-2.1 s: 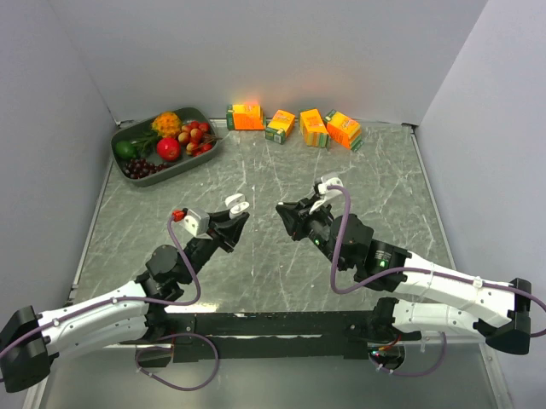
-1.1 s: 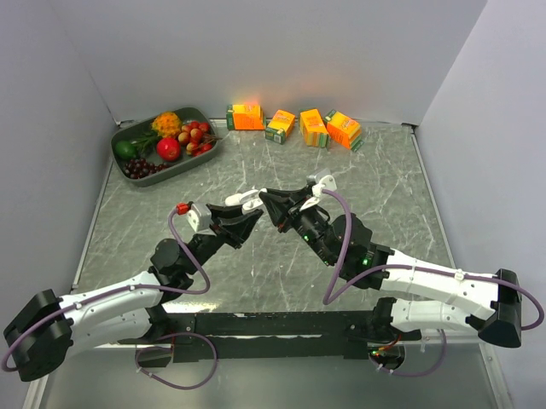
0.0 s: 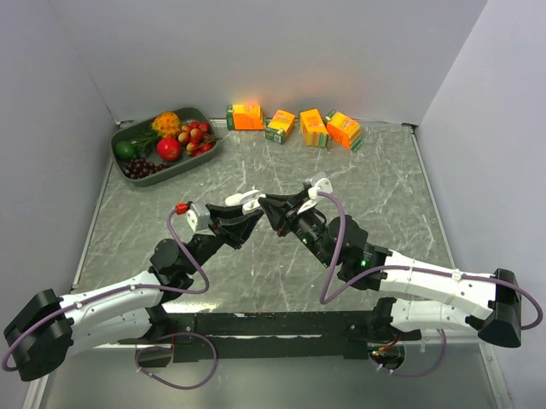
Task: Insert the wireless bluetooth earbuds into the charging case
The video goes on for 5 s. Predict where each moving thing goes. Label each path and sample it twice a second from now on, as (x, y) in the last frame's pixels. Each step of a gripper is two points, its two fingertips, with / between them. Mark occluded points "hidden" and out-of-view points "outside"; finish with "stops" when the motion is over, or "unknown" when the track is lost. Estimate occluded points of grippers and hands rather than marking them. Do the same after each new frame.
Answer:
robot's right gripper: (260, 197)/(263, 195) (261, 197)/(264, 195) (260, 199)/(264, 197) (261, 200)/(265, 198) (265, 199)/(265, 199) (268, 198)/(268, 198) (269, 197)/(270, 197) (270, 198)/(271, 198) (268, 201)/(269, 201) (266, 205)/(267, 204) (262, 208)/(273, 202)

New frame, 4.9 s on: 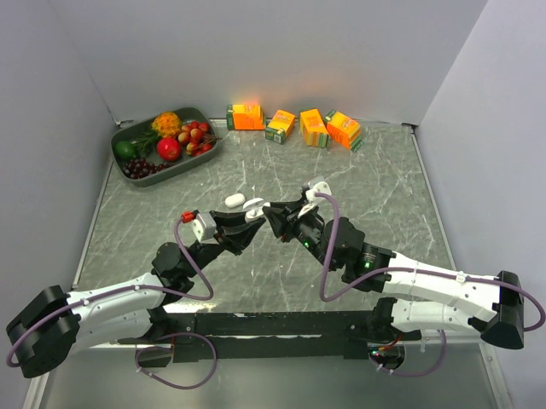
robot's right gripper: (263, 206)/(270, 203) (264, 209)/(282, 199) (283, 187)/(289, 185) (273, 207)/(285, 201) (273, 204)/(286, 197) (267, 203)/(281, 196) (264, 202)/(278, 194) (264, 201)/(279, 193) (269, 202)/(285, 194) (266, 205)/(282, 197) (263, 205)/(278, 197)

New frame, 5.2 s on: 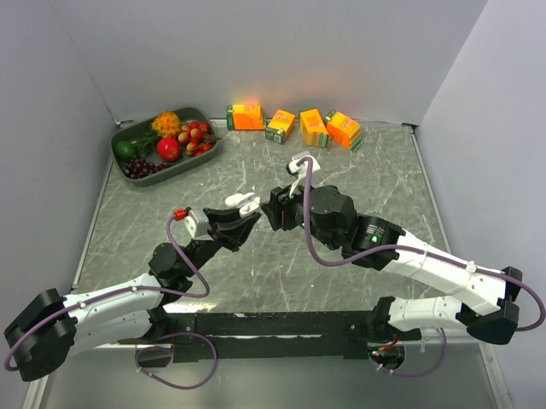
white earbud charging case: (249, 204) (250, 206) (252, 209) (255, 214) (254, 217) (255, 206) (261, 191) (271, 196) (280, 199) stops
white wireless earbud: (257, 201) hidden (260, 208) (262, 214) (261, 216) hidden hidden hidden hidden hidden hidden
robot's left gripper: (255, 207)/(260, 213) (256, 209)/(261, 215) (258, 212)/(263, 218) (259, 216)/(264, 223) (260, 219)/(265, 225) (258, 216)/(263, 222) (266, 193)/(271, 193) (281, 207)/(286, 205) (278, 207)/(284, 205) (272, 210)/(282, 207) (248, 212)/(272, 209)
robot's right gripper: (261, 204)/(276, 196) (253, 206)/(268, 197) (268, 168)/(269, 168) (247, 194)/(247, 194) (247, 203)/(247, 203) (252, 205)/(258, 202) (296, 187)/(309, 187) (298, 195)/(310, 195) (298, 196)/(310, 196) (298, 196)/(310, 196) (302, 196)/(315, 196)

